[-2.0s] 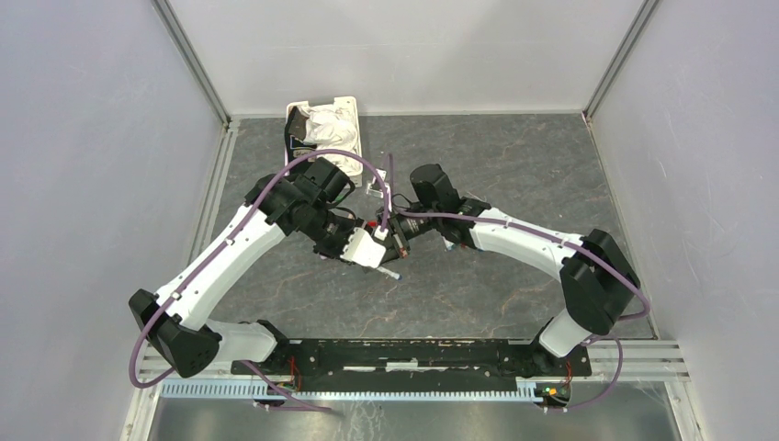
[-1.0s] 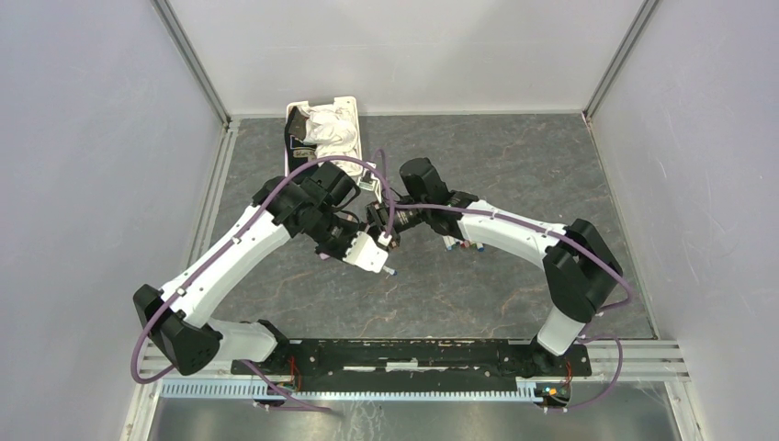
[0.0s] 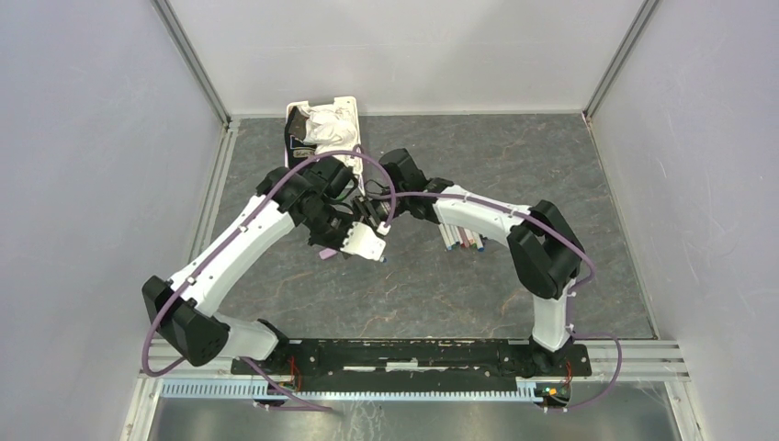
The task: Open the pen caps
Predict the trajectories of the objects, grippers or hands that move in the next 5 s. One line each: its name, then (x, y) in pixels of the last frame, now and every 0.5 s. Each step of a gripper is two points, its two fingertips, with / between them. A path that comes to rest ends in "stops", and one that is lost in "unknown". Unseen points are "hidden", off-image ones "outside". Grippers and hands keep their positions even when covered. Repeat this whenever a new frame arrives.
white pen with blue ends: (365, 250) (394, 270) (399, 273) (382, 264) (376, 260) (377, 258) (380, 256) (376, 256) stops
robot's left gripper: (343, 242)/(341, 245) (326, 230)/(326, 230) (360, 234)/(346, 262) (370, 246)/(363, 260) (360, 254)/(359, 257) (356, 250)/(355, 253) (363, 235)/(361, 238) (345, 237)/(343, 240) (349, 243)/(347, 246) (358, 233)/(344, 260) (357, 245)/(353, 253)
robot's right gripper: (345, 255)/(345, 255) (402, 302)/(402, 302) (386, 276)/(386, 276) (363, 265)/(363, 265) (357, 265)/(358, 263) (352, 262)/(353, 262) (373, 253)/(373, 252) (378, 270)/(378, 269) (370, 271)/(372, 268) (367, 270)/(367, 270) (363, 267)/(363, 267)

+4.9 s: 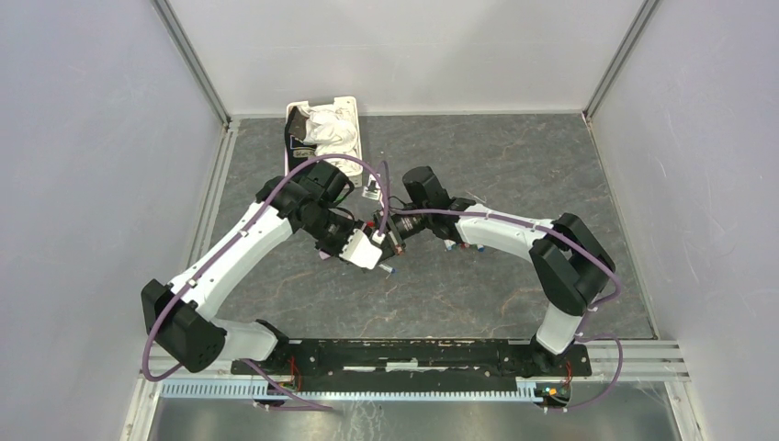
white pen with blue ends: (372, 261) (371, 260) (370, 257) (387, 265) (399, 284) (380, 260) (372, 249) (379, 241) hidden hidden hidden
robot's left gripper: (359, 243)/(352, 255) (357, 248)/(355, 251) (349, 244)/(348, 247) (331, 230)/(330, 232) (355, 233)/(351, 242) (369, 242)/(355, 266) (351, 243)/(350, 245) (370, 238)/(369, 241) (367, 240)/(366, 242) (356, 238)/(355, 240) (357, 241)/(356, 244)
robot's right gripper: (364, 267)/(364, 267) (357, 263)/(359, 262) (344, 260)/(344, 260) (394, 292)/(394, 292) (385, 292)/(385, 292) (360, 267)/(360, 267) (347, 257)/(347, 257) (380, 255)/(380, 254) (377, 265)/(378, 263) (357, 269)/(359, 269) (355, 255)/(357, 254)

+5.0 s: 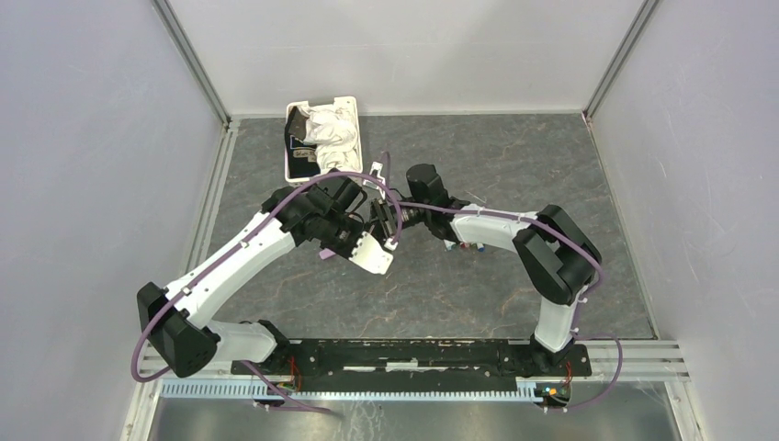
white pen with blue ends: hidden hidden (420, 290) (442, 239) stops
robot's left gripper: (357, 241)/(356, 244) (346, 236)/(345, 239) (336, 219)/(335, 221) (354, 225)/(354, 228) (367, 230)/(367, 235) (368, 219)/(370, 245) (347, 156)/(363, 185) (309, 134)/(337, 160) (277, 164)/(308, 177) (292, 199)/(322, 206) (289, 219)/(319, 225)
robot's right gripper: (355, 255)/(356, 254) (345, 248)/(345, 248) (404, 296)/(405, 296) (437, 220)/(437, 220) (447, 215)/(448, 215) (446, 212)/(447, 212) (442, 216)/(448, 214) (441, 221)/(452, 218) (484, 181)/(520, 181) (542, 227)/(578, 236) (537, 225)/(573, 232)

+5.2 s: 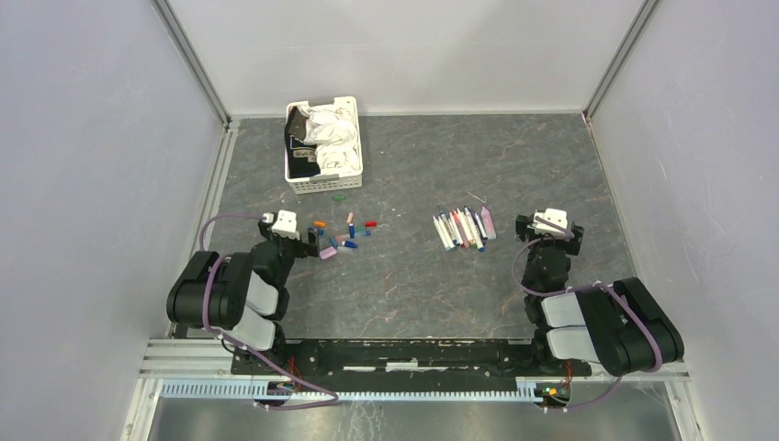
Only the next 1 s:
robot's left gripper: (286, 220)/(317, 225) (278, 202)/(310, 204) (278, 203)/(309, 205)

